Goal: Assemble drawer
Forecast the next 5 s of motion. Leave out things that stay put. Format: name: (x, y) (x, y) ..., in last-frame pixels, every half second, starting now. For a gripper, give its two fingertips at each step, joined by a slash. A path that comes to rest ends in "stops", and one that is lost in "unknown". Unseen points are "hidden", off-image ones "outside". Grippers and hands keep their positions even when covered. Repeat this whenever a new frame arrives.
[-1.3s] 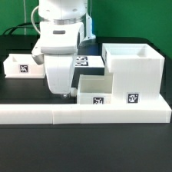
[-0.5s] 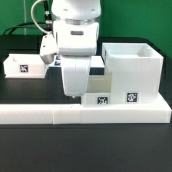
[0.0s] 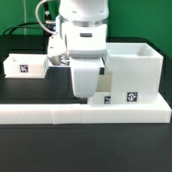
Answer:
white drawer with knob: (107, 93) (111, 93) (115, 93) (118, 93) (118, 93) (120, 93) stops
gripper: (78, 97)/(77, 80) (81, 95)/(79, 78) (76, 94)/(75, 77) (86, 94)/(87, 77) (79, 96)/(73, 79) (78, 95)/(74, 78) (89, 91)/(87, 73) (68, 92)/(61, 77) (48, 77)/(43, 64) (48, 72)/(46, 61) (39, 68)/(48, 59)

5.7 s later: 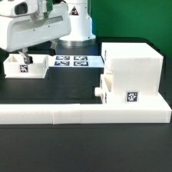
white drawer with knob: (26, 66) (26, 66) (26, 66) (27, 66) (27, 66) (28, 67) (32, 66) (43, 67) (46, 69) (56, 70) (62, 69)
gripper: (30, 63)/(50, 56) (27, 60)/(51, 57) (31, 63)/(55, 62) (34, 69)/(57, 68) (40, 68)/(51, 68) (45, 68)/(46, 68) (47, 67)/(49, 67) (59, 65)/(61, 65) (62, 68)/(63, 67) (63, 67)/(64, 66) (62, 67)/(63, 66)

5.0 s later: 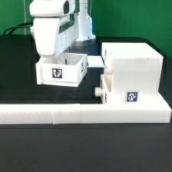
white drawer with knob: (62, 69) (72, 72) (83, 74) (82, 75) (84, 75) (85, 75) (86, 75) (89, 74) (89, 75) stops
gripper: (62, 67)/(63, 66) (62, 67)/(62, 67) (73, 70)/(73, 69) (75, 71)/(75, 70) (76, 71)/(76, 70) (75, 71)/(75, 71) (77, 70)/(77, 70) (78, 71)/(78, 70) (78, 72)/(77, 71) (82, 73)/(82, 72) (79, 73)/(79, 72)

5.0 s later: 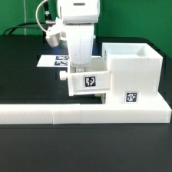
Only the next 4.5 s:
white drawer with knob: (89, 76) (91, 76) (93, 76) (96, 76) (96, 75) (96, 75) (96, 75) (96, 75) (107, 75) (124, 75)
gripper: (79, 73)/(79, 72) (83, 73)/(83, 72) (84, 73)/(84, 72) (87, 73)/(87, 72) (85, 74)/(85, 70) (82, 65)/(82, 56) (61, 55)/(61, 46) (50, 68)/(49, 57) (67, 76)/(67, 64) (88, 78)/(86, 65)

